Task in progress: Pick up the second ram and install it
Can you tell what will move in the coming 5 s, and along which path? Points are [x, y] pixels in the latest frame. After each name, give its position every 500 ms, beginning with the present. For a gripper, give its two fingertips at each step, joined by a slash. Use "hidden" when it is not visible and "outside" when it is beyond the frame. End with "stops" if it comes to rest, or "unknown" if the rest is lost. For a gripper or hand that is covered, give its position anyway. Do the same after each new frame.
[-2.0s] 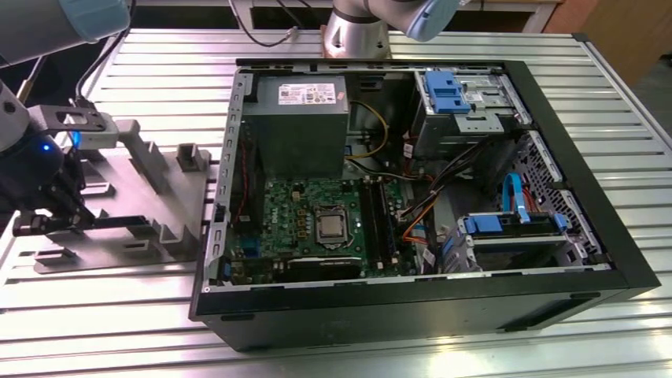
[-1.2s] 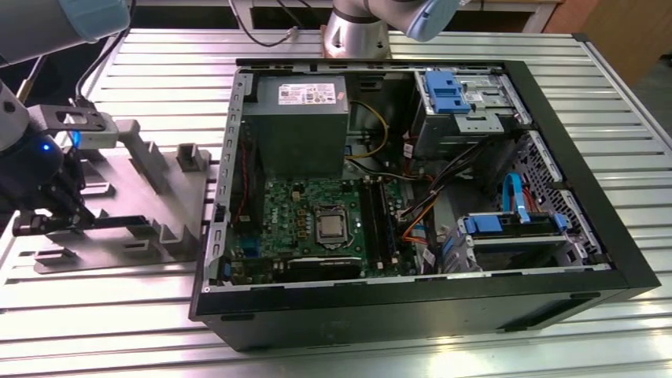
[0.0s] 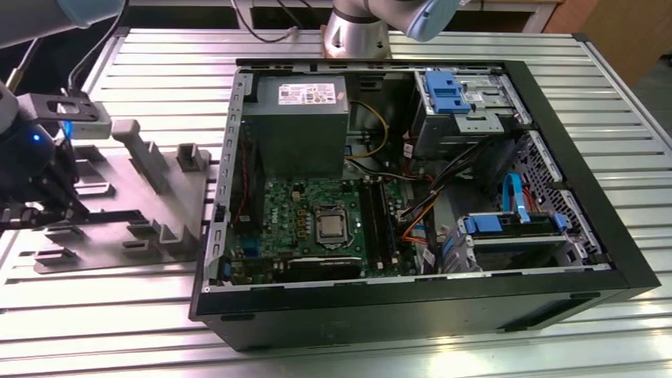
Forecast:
blue RAM stick: [87, 218] [82, 212] [74, 204] [65, 194] [55, 185] [45, 175] [35, 164] [25, 154] [16, 143] [9, 135] [2, 128]
gripper: [85, 231]/[85, 232] [78, 225]/[78, 226] [70, 218]/[69, 219] [61, 209]/[60, 211] [51, 201]/[50, 202] [40, 190]/[39, 192] [30, 181]/[30, 182] [20, 170]/[19, 172] [9, 159]/[8, 161] outside outside

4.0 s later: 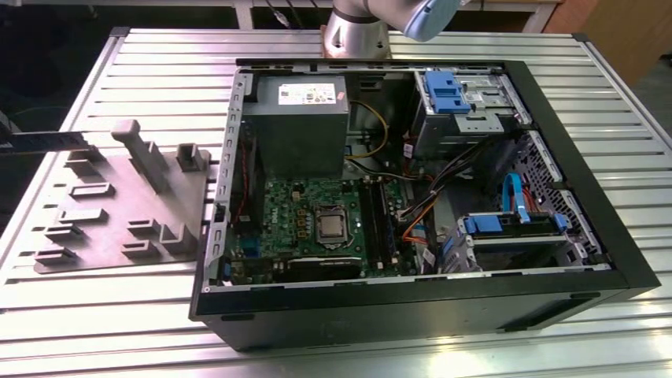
blue RAM stick: [16, 143] [9, 135] [2, 128] [3, 127] [9, 127] [23, 127] [36, 127] [49, 127] [53, 126] stops
gripper: [9, 159]/[8, 161] outside outside outside outside [10, 144]/[10, 145] [25, 143]/[24, 145] [39, 143]/[39, 144] [49, 142]/[48, 144] stops

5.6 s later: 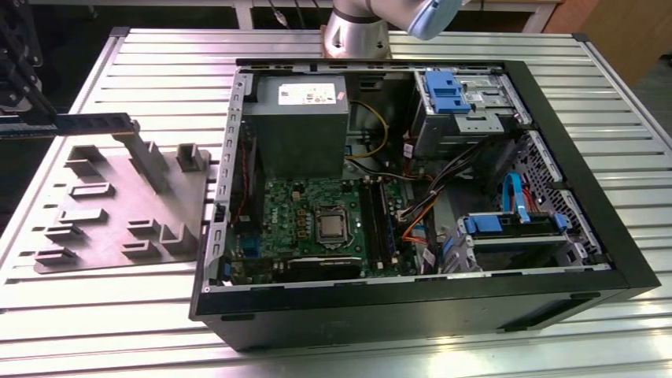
blue RAM stick: [60, 125] [68, 125] [77, 125] [87, 125] [98, 124] [113, 124] [130, 124] [147, 124] [161, 123] [173, 123] [185, 122]
gripper: [51, 140]/[50, 141] [61, 139]/[61, 141] [69, 139]/[68, 140] [80, 139]/[80, 140] [92, 138]/[91, 139] [107, 137]/[106, 139] [125, 137]/[124, 138] [140, 136]/[140, 137] [155, 135]/[154, 137] [166, 135]/[166, 136] [177, 134]/[177, 136]

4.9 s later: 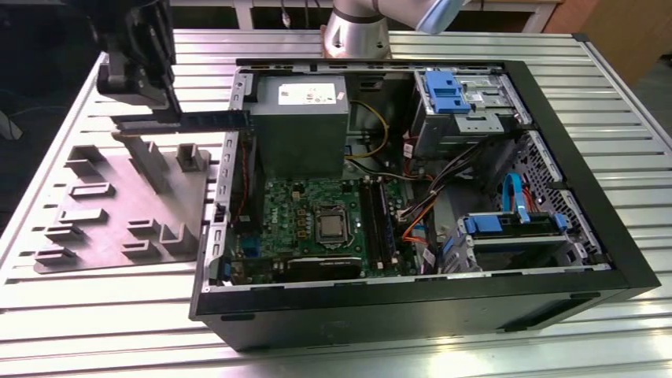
blue RAM stick: [182, 123] [199, 122] [219, 122] [238, 121] [259, 120] [280, 120] [300, 120] [320, 120] [335, 120] [341, 122] [340, 126]
gripper: [175, 135]/[175, 136] [193, 134]/[193, 135] [211, 133]/[211, 134] [229, 132]/[229, 133] [250, 131]/[250, 132] [271, 130]/[271, 131] [292, 129]/[292, 130] [314, 128]/[314, 130] [330, 128]/[330, 129] [330, 129]/[331, 130] [330, 134]/[331, 136]

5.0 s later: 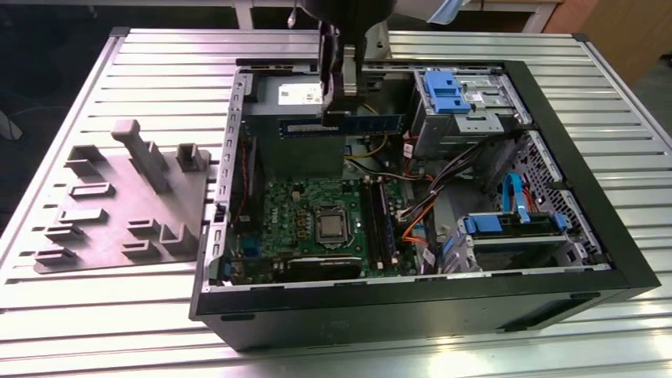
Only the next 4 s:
blue RAM stick: [340, 126] [340, 132] [340, 139] [340, 145] [340, 151] [340, 156] [340, 161] [340, 165] [340, 167]
gripper: [330, 134]/[331, 136] [330, 140]/[331, 142] [331, 147]/[331, 148] [331, 153]/[331, 154] [331, 159]/[331, 160] [331, 164]/[331, 165] [331, 169]/[331, 170] [332, 172]/[332, 173] [332, 175]/[332, 176]

